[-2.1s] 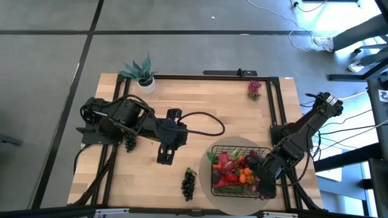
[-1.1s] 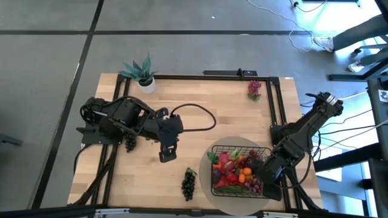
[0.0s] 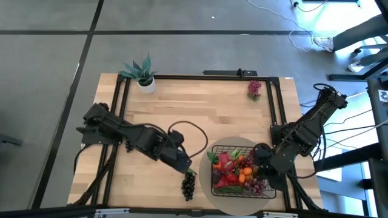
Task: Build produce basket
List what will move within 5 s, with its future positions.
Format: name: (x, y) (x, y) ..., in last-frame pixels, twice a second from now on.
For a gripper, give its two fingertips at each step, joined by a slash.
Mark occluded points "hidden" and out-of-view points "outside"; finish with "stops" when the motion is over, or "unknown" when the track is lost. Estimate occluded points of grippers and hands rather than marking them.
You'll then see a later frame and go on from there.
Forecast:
black grape bunch: (189, 184) (189, 184) (189, 184) (189, 184) (190, 184) (193, 184) (195, 183) (197, 182) (199, 179) (198, 173) (203, 167)
robot's left gripper: (178, 155)/(180, 157) (187, 170)/(189, 172) (185, 179)/(187, 180) (184, 179)/(186, 181) (186, 180)/(188, 182) (190, 180)/(191, 182) (190, 180)/(191, 181) (194, 180)/(194, 180) (198, 181)/(198, 181) (194, 177)/(194, 177) (197, 171)/(197, 171)

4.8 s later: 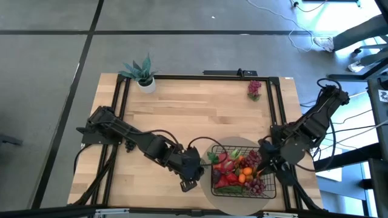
black grape bunch: (198, 170) (211, 165) (222, 171) (225, 178) (224, 177) (226, 174) stops
robot's left gripper: (194, 173)/(194, 173) (208, 164)/(208, 164) (223, 176)/(223, 176) (223, 182)/(223, 182) (221, 178)/(221, 178) (221, 175)/(221, 176) (221, 172)/(222, 176) (221, 166)/(222, 170) (203, 142)/(205, 145) (171, 130)/(175, 132) (157, 129)/(161, 130)
robot's right gripper: (259, 175)/(258, 172) (256, 170)/(255, 167) (254, 167)/(253, 164) (254, 167)/(253, 164) (255, 168)/(253, 164) (255, 168)/(253, 165) (255, 168)/(253, 165) (255, 168)/(253, 164) (256, 156)/(254, 153) (251, 141)/(250, 138) (243, 129)/(243, 126)

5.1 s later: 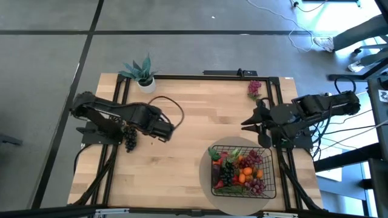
black grape bunch: (130, 138) (130, 138) (130, 138) (130, 138) (130, 138) (143, 131) (178, 140) (217, 154) (224, 165) (230, 177) (229, 187)
robot's left gripper: (151, 128)/(155, 130) (132, 134)/(136, 135) (127, 136)/(130, 137) (127, 137)/(131, 138) (128, 136)/(129, 137) (148, 131)/(149, 131) (185, 130)/(185, 130) (216, 152)/(216, 152) (231, 172)/(231, 172) (229, 176)/(229, 176) (221, 184)/(221, 184)
robot's right gripper: (242, 129)/(242, 126) (240, 126)/(240, 123) (240, 126)/(240, 123) (240, 126)/(240, 123) (240, 126)/(240, 123) (240, 126)/(240, 123) (246, 130)/(245, 127) (253, 130)/(252, 127) stops

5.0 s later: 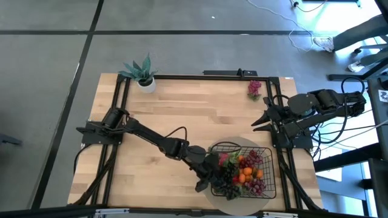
robot's left gripper: (221, 184)/(221, 184) (221, 181)/(220, 182) (218, 180)/(217, 183) (216, 160)/(216, 163) (204, 124)/(205, 128) (189, 100)/(190, 103) (184, 92)/(185, 95) (177, 77)/(179, 80) (174, 72)/(176, 74) (174, 72)/(176, 75) (171, 69)/(174, 71)
robot's right gripper: (253, 130)/(252, 127) (253, 130)/(252, 127) (253, 130)/(252, 127) (251, 123)/(251, 120) (248, 99)/(249, 97) (245, 88)/(248, 88) (252, 87)/(255, 87) stops

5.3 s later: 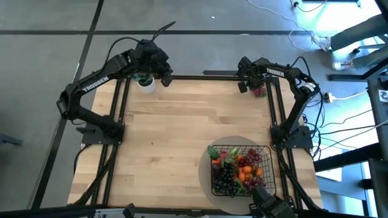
pink-red grape bunch: (258, 90) (258, 90) (258, 90) (258, 90) (258, 90) (258, 90) (258, 90) (258, 90) (256, 86) (252, 85) (248, 98)
robot's left gripper: (171, 68)/(173, 70) (171, 68)/(173, 70) (171, 68)/(173, 70) (171, 68)/(173, 70) (171, 68)/(173, 70) (171, 68)/(173, 70) (171, 68)/(173, 70) (171, 68)/(173, 70) (171, 68)/(173, 70) (171, 69)/(173, 72) (176, 77)/(177, 80)
robot's right gripper: (255, 89)/(257, 88) (255, 88)/(255, 88) (251, 92)/(252, 91) (253, 85)/(257, 83) (253, 86)/(256, 84) (255, 87)/(258, 86) (254, 88)/(257, 87) (256, 88)/(257, 88) (257, 86)/(257, 86) (255, 77)/(255, 77) (250, 92)/(250, 92)

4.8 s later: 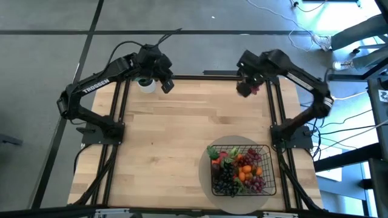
pink-red grape bunch: (250, 87) (246, 116) (255, 148) (255, 162) (258, 167) stops
robot's left gripper: (174, 73)/(175, 76) (182, 91)/(182, 94) (186, 106)/(185, 109) (189, 118)/(189, 122) (188, 126)/(187, 130) (188, 126)/(187, 130) (182, 131)/(182, 134) (172, 127)/(172, 127) (162, 121)/(162, 121) (154, 119)/(154, 119) (141, 115)/(141, 115)
robot's right gripper: (251, 83)/(251, 83) (249, 111)/(249, 111) (258, 144)/(258, 144) (265, 160)/(265, 160) (267, 162)/(267, 162) (265, 164)/(266, 161) (269, 169)/(269, 167) (256, 159)/(256, 157) (243, 150)/(243, 148) (241, 148)/(241, 148) (256, 130)/(256, 130)

